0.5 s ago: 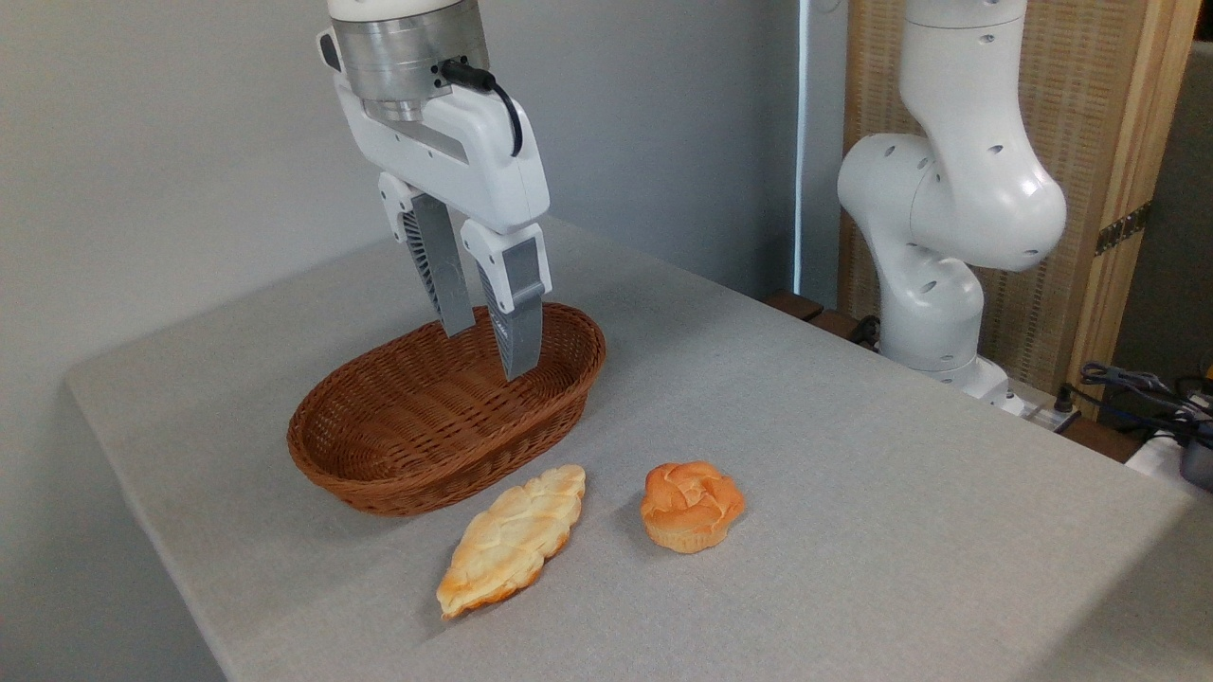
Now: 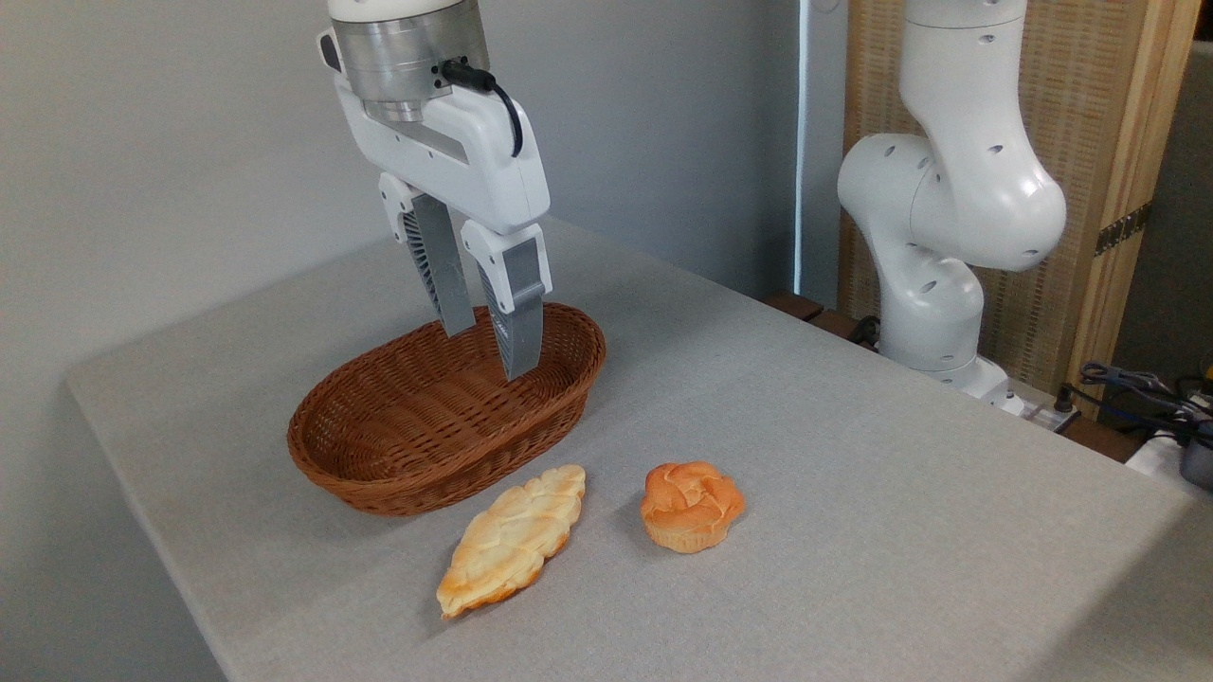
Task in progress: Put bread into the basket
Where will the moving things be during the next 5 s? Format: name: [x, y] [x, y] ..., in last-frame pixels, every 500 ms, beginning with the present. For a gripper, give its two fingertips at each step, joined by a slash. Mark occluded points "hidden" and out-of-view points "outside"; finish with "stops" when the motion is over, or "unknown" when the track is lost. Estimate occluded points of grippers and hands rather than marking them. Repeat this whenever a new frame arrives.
orange muffin: [692, 506] [692, 506] [692, 506] [692, 506] [693, 507] [699, 509] [695, 506] [649, 487] [514, 407] [414, 386] [404, 412]
robot gripper: [461, 332]/[521, 373] [505, 365]/[566, 410] [550, 399]/[611, 448] [594, 431]/[655, 482] [638, 452]/[700, 504] [672, 483]/[725, 528] [673, 495]/[719, 533] [631, 471]/[666, 504] [501, 388]/[526, 418] [401, 367]/[426, 395] [379, 384]/[411, 417]

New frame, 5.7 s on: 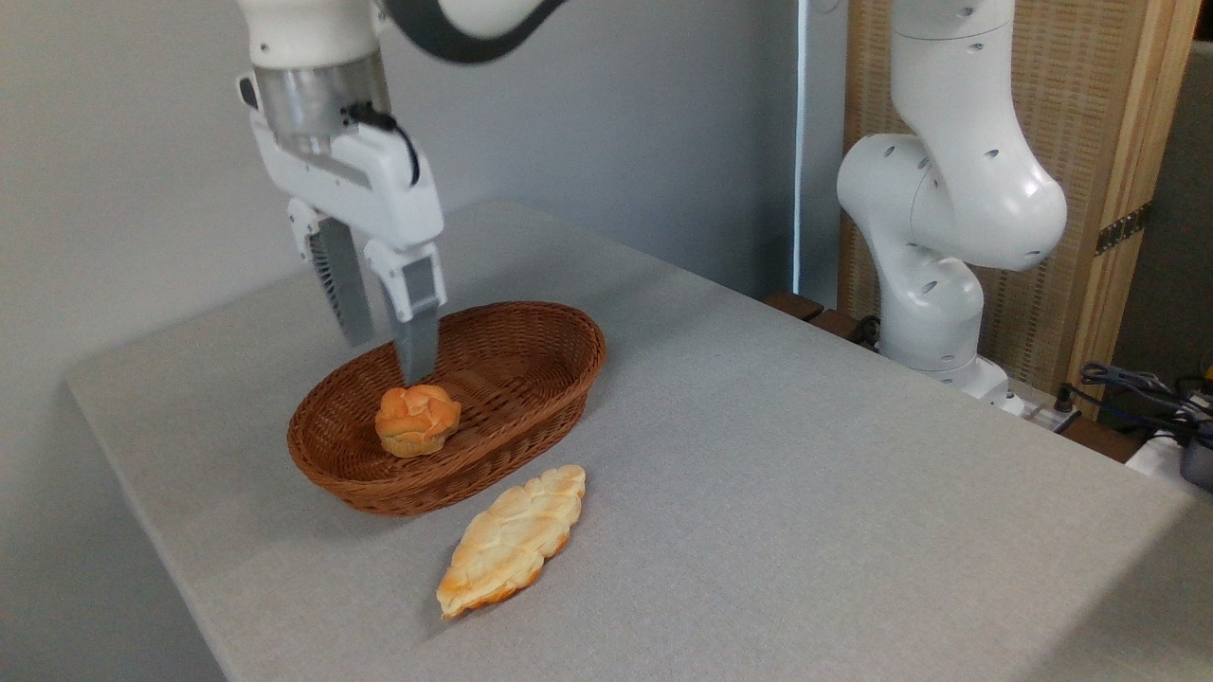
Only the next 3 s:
robot gripper: [360, 343]/[419, 381] [397, 331]/[459, 370] [432, 321]/[498, 361] [449, 321]/[516, 361] [455, 322]/[520, 362] stops

